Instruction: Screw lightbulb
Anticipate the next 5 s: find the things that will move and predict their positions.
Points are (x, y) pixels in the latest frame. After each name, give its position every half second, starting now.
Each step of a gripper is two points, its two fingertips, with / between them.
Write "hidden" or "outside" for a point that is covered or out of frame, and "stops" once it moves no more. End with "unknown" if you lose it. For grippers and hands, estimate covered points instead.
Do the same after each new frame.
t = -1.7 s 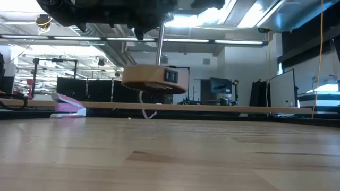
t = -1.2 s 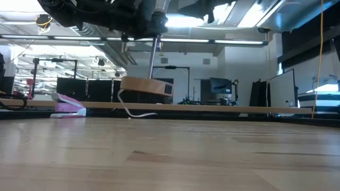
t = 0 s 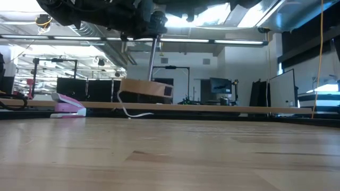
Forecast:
lamp with round wooden base: (150, 65) (144, 56) (146, 55) (150, 56) (153, 58) (151, 67) (150, 67) (149, 67) (153, 62) (149, 58) (145, 61)
robot's left gripper: (162, 33)/(166, 31) (172, 5)/outside outside outside (174, 13)/(173, 5) (162, 37)/(166, 35) (161, 39)/(165, 37) (161, 37)/(166, 36) (170, 33)/(172, 28) (169, 3)/outside (170, 9)/outside
robot's right gripper: (150, 1)/(155, 7) outside outside outside outside outside/(185, 11) (153, 3)/(166, 17) (154, 6)/(162, 15) outside/(154, 0) outside outside

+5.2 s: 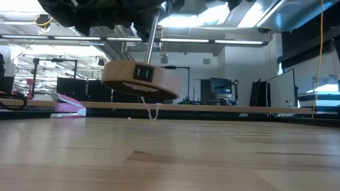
lamp with round wooden base: (146, 63) (150, 63) (156, 62) (148, 67) (149, 67) (140, 55) (135, 49) (139, 54) (143, 58) (146, 62) (145, 67)
robot's left gripper: (170, 12)/(166, 3) (172, 14)/(169, 5) (169, 27)/(171, 24) (157, 37)/(162, 36) (159, 38)/(163, 37) (170, 19)/(170, 13) outside (168, 8)/outside (168, 7)/outside (169, 25)/(170, 19) (156, 39)/(161, 38)
robot's right gripper: outside outside outside/(187, 14) (153, 1)/(165, 15) (151, 2)/(159, 11) outside outside outside outside (185, 3)/(191, 16) (158, 12)/(171, 23)

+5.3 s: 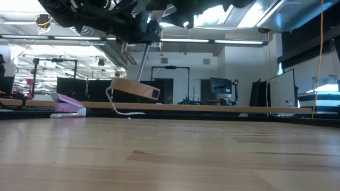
lamp with round wooden base: (142, 68) (144, 67) (151, 62) (134, 61) (150, 74) (153, 85) (149, 89) stops
white light bulb: (160, 4) (160, 3) (159, 1) hidden hidden (188, 5) (194, 7) (214, 14) (250, 57) (286, 92) (283, 102)
robot's left gripper: (155, 40)/(159, 39) (156, 39)/(160, 38) (166, 22)/(164, 15) (162, 13)/(156, 3) (170, 28)/(170, 24) (171, 54)/(171, 51) (169, 52)/(170, 47) (152, 13)/(151, 4) (148, 13)/(148, 4) (148, 9)/outside (148, 7)/outside
robot's right gripper: (147, 8)/(161, 20) (151, 8)/(158, 15) outside outside outside (181, 4)/(180, 11) (189, 11)/(188, 18) (212, 17)/(212, 27) (261, 59)/(266, 70) (304, 84)/(309, 92) (304, 96)/(311, 106)

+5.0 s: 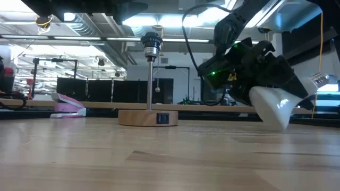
white light bulb: (283, 102) (291, 105) (284, 111) (286, 111) (286, 110) (285, 110) (290, 105) (273, 81) (254, 72) (249, 71) (242, 73)
robot's left gripper: (148, 7)/outside (148, 7)/outside (148, 9)/outside (148, 11)/(147, 1) (148, 14)/(147, 4) (148, 16)/(147, 5) (148, 16)/(147, 5) (148, 10)/outside (163, 2)/outside (216, 34)/(219, 31) (222, 59)/(225, 59)
robot's right gripper: (304, 96)/(311, 106) (304, 87)/(315, 101) (304, 93)/(310, 104) (299, 78)/(301, 84) (319, 91)/(326, 97) (314, 126)/(325, 128) (332, 138)/(337, 138) (339, 71)/(339, 73) (295, 66)/(295, 69) (290, 63)/(291, 67) (287, 62)/(287, 66)

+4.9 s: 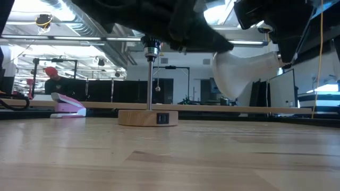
white light bulb: (243, 71) (237, 79) (214, 68) (214, 70) (215, 72) (229, 85) (242, 99) (240, 106) stops
robot's left gripper: (226, 52)/(229, 51) (223, 66)/(226, 65) (222, 69)/(225, 68) (208, 56)/(211, 56) (220, 69)/(223, 68) (214, 37)/(216, 33) (180, 13)/(179, 8) (180, 9)/(179, 3) (179, 7)/(177, 1) outside outside
robot's right gripper: (288, 62)/(288, 67) (266, 50)/(268, 54) (238, 48)/(241, 51) (264, 45)/(265, 50) (239, 45)/(242, 48) (258, 59)/(260, 61) (247, 71)/(251, 73) (241, 82)/(246, 85) (247, 54)/(256, 63) (238, 7)/(238, 18) (252, 12)/(250, 25)

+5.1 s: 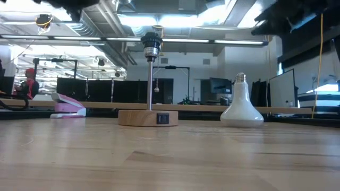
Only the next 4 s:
robot's left gripper: (99, 1)/outside (93, 22)/(92, 20) (90, 44)/(90, 43) (92, 48)/(91, 47) stops
robot's right gripper: (254, 18)/(251, 31) (273, 22)/(263, 38) (275, 35)/(265, 49) (273, 39)/(264, 52) stops

